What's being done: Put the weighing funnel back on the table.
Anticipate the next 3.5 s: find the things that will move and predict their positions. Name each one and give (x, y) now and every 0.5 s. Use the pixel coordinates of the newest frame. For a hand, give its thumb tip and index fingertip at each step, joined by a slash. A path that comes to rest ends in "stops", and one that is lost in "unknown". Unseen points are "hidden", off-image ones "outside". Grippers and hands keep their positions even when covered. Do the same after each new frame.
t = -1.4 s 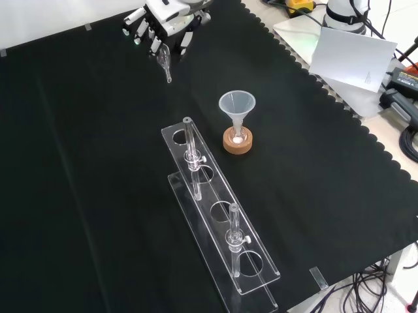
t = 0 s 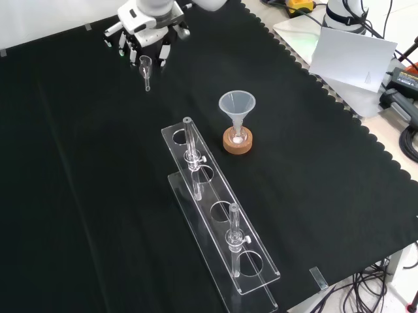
glass weighing funnel: (146, 71) (144, 75) (153, 83) (160, 90) (166, 97) (172, 104) stops
white robot hand: (160, 74)/(134, 68) (158, 77)/(132, 72) (167, 86)/(141, 81) (176, 92)/(147, 89) (184, 98)/(152, 97) (193, 104)/(157, 105) (195, 99)/(151, 97) (197, 94)/(145, 90)

